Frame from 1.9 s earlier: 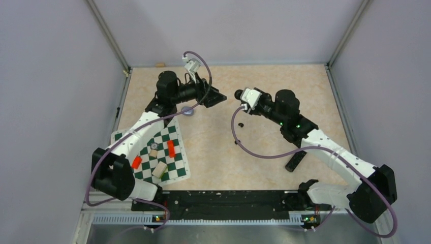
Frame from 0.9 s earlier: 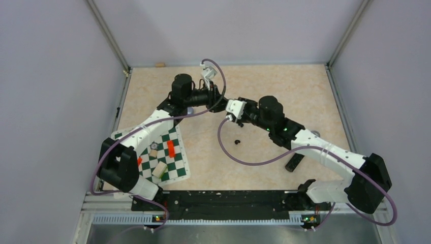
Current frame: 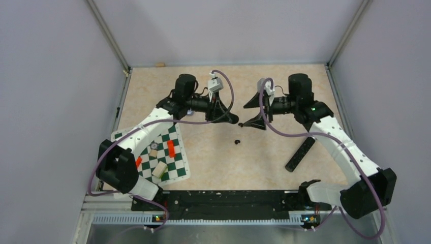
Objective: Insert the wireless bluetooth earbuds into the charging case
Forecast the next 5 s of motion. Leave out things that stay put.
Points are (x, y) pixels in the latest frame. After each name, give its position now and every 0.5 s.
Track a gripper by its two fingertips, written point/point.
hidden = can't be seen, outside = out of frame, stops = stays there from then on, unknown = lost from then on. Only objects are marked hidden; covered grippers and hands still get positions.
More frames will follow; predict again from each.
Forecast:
black charging case: (233, 119) (234, 125) (235, 128) (236, 130) (236, 126) (236, 122) (235, 122) (235, 121) (234, 119) (234, 118) (233, 122)
robot's left gripper: (232, 117)/(233, 120) (235, 124)/(235, 128) (235, 126)/(235, 130) (235, 122)/(235, 133) (234, 116)/(236, 130) (235, 119)/(236, 128) (237, 123)/(237, 130) (237, 123)/(237, 127) (237, 121)/(237, 127) (237, 120)/(237, 124) (235, 125)/(235, 129)
robot's right gripper: (243, 123)/(244, 107) (240, 129)/(240, 121) (237, 131)/(236, 128) (238, 134)/(238, 131) (239, 126)/(239, 122) (238, 124)/(238, 121) (237, 124)/(237, 120) (237, 123)/(237, 120) (237, 121)/(237, 118) (237, 120)/(237, 117) (237, 124)/(237, 117)

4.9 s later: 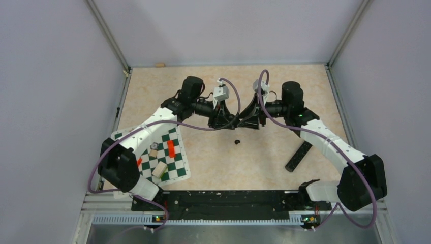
black charging case: (233, 121) (232, 125) (221, 116) (208, 128) (206, 133) (207, 133) (207, 133) (207, 133) (207, 133) (208, 132) (208, 129)
black earbud: (241, 125) (241, 125) (241, 125) (241, 125) (241, 125) (241, 125) (241, 125) (241, 125) (241, 126) (240, 120) (239, 108)
robot's left gripper: (236, 124)/(235, 128) (234, 128)/(233, 133) (226, 122)/(226, 126) (205, 132)/(204, 136) (206, 140)/(205, 143) stops
robot's right gripper: (237, 123)/(237, 117) (238, 122)/(239, 114) (243, 128)/(245, 108) (236, 115)/(241, 102) (237, 120)/(243, 112) (244, 119)/(248, 117) (244, 120)/(248, 118) (242, 122)/(245, 120) (241, 124)/(243, 122) (240, 124)/(240, 124) (239, 113)/(239, 113)

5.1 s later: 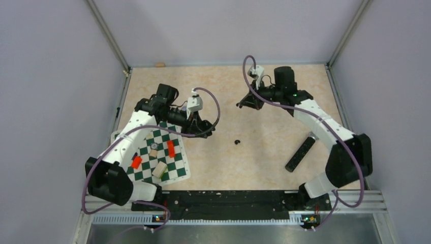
black charging case: (208, 128) (220, 129) (226, 130) (227, 132) (226, 134) (225, 135) (224, 135) (224, 135) (223, 135) (222, 134) (221, 132)
black earbud: (238, 105) (239, 108) (237, 115) (232, 122) (226, 127) (226, 127) (225, 128) (226, 132) stops
robot's left gripper: (207, 132)/(207, 136) (222, 133)/(221, 136) (226, 133)/(226, 136) (227, 137)/(226, 141) (226, 138)/(226, 142) (226, 139)/(225, 143) (226, 139)/(225, 143) (225, 137)/(224, 141) (225, 135)/(224, 139) (223, 133)/(223, 137) (222, 132)/(222, 136)
robot's right gripper: (240, 103)/(240, 103) (243, 99)/(243, 99) (240, 112)/(240, 112) (235, 118)/(235, 118) (229, 124)/(229, 123) (226, 124)/(226, 123) (225, 126)/(225, 125) (226, 128)/(226, 128) (231, 127)/(231, 127) (225, 134)/(225, 133) (225, 127)/(225, 127)

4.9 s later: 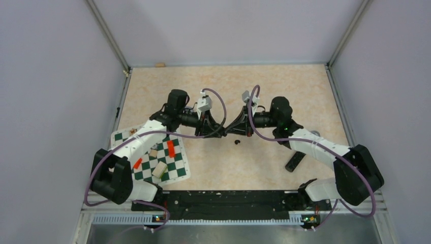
black charging case: (221, 131) (223, 132) (219, 128) (218, 128) (218, 127) stops
black earbud: (224, 134) (226, 140) stops
robot's right gripper: (225, 129)/(225, 129) (227, 120)/(227, 120) (237, 105)/(238, 103) (234, 128)/(235, 126) (238, 133)/(238, 132) (236, 139)/(237, 138) (227, 140)/(228, 135) (226, 146)/(227, 141) (226, 145)/(227, 141) stops

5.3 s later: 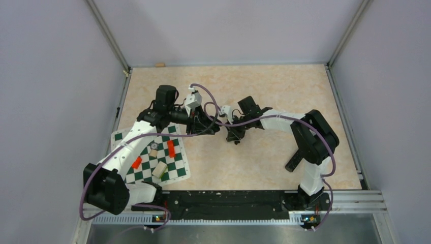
black charging case: (216, 125) (216, 125) (216, 125) (216, 125) (216, 124) (216, 122) (218, 120) (222, 124) (224, 130) (224, 134) (224, 136)
black earbud: (228, 140) (229, 137) (229, 136) (229, 136) (230, 133) (237, 116) (242, 104) (237, 116) (229, 126) (225, 129) (225, 132)
robot's left gripper: (216, 128)/(215, 132) (216, 128)/(215, 132) (216, 128)/(215, 132) (216, 128)/(215, 132) (216, 128)/(215, 132) (216, 128)/(215, 132) (218, 124)/(219, 127) (222, 127)/(223, 131) (224, 135)/(223, 138) (224, 139)/(223, 142) (224, 140)/(223, 144)
robot's right gripper: (227, 140)/(227, 138) (227, 137)/(228, 136) (228, 136)/(228, 135) (228, 136)/(229, 135) (229, 135)/(229, 134) (232, 121)/(232, 120) (245, 101)/(245, 101) (240, 116)/(240, 116) (232, 125)/(232, 124) (227, 128)/(227, 128) (225, 131)/(225, 130)

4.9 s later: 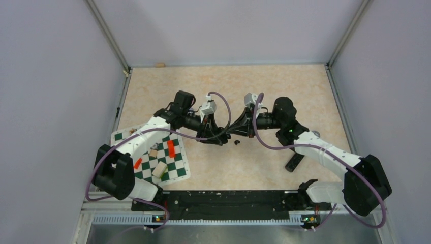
black charging case: (224, 135) (224, 136) (224, 136) (224, 137) (224, 137) (224, 137) (223, 136) (223, 134) (225, 131) (226, 127) (226, 124)
robot's left gripper: (224, 140)/(223, 144) (224, 141)/(223, 144) (224, 141)/(223, 145) (224, 142)/(223, 145) (224, 142)/(223, 146) (224, 141)/(223, 145) (223, 140)/(222, 144) (223, 139)/(222, 143) (224, 134)/(222, 144) (223, 130)/(223, 141) (223, 126)/(223, 134)
robot's right gripper: (225, 130)/(225, 130) (224, 132)/(224, 132) (223, 133)/(223, 133) (220, 134)/(220, 134) (220, 136)/(220, 131) (225, 130)/(225, 124) (224, 134)/(224, 130) (224, 133)/(224, 131) (226, 128)/(226, 126) (229, 122)/(229, 121) (229, 120)/(229, 119)

